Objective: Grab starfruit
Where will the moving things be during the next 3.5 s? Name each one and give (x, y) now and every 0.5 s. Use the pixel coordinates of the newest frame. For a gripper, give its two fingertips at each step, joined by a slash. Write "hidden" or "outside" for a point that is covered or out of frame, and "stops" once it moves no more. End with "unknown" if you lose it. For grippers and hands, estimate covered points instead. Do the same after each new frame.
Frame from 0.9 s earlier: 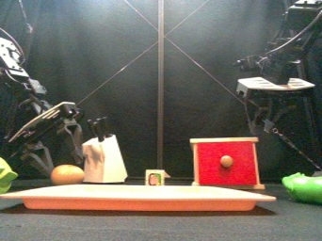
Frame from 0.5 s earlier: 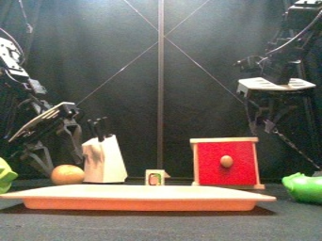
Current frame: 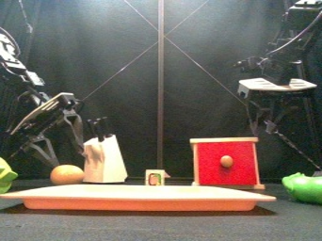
green starfruit: (2, 176) (2, 176) (2, 176) (2, 176) (2, 176) (2, 176) (7, 177) (10, 178)
left gripper: (59, 169)/(85, 154) (86, 135)/(103, 113) (98, 101)/(108, 68) (75, 85)/(88, 58) (37, 98)/(48, 88) (7, 130)/(13, 132) (5, 156)/(8, 160) (3, 171)/(5, 177)
right gripper: (254, 133)/(269, 132) (254, 133)/(269, 132) (254, 134)/(269, 133) (257, 135)/(272, 134) (259, 136)/(275, 136) stops

